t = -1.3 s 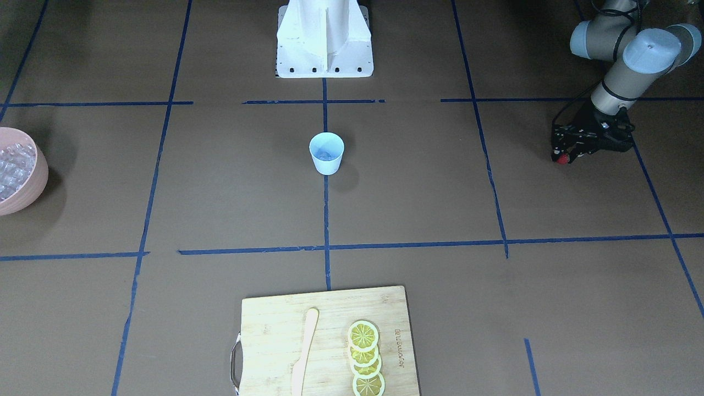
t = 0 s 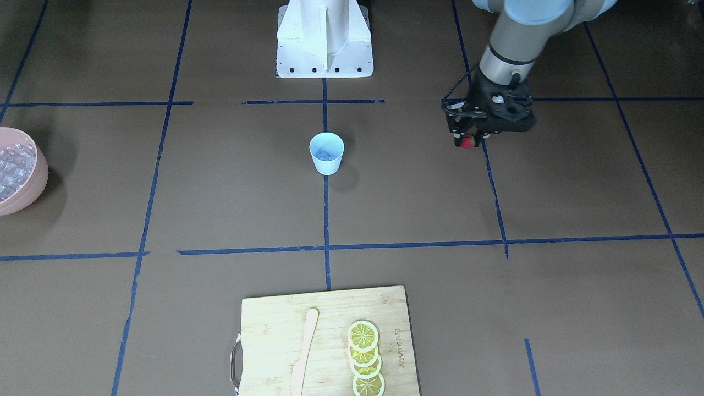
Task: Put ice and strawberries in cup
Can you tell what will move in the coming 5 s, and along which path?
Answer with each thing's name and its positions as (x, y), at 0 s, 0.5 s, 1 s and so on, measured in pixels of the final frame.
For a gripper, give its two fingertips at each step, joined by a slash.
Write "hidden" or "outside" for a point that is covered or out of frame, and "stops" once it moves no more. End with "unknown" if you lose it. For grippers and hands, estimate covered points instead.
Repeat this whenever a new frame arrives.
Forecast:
red strawberry: (468, 141) (419, 145) (371, 149) (332, 153) stops
robot's left gripper: (493, 150)/(478, 149) (394, 133)/(378, 134) (346, 135)/(330, 137) (348, 134)/(321, 137) (362, 131)/(322, 135) (441, 149)/(398, 145) (591, 170)/(542, 158) outside/(675, 147) outside outside outside

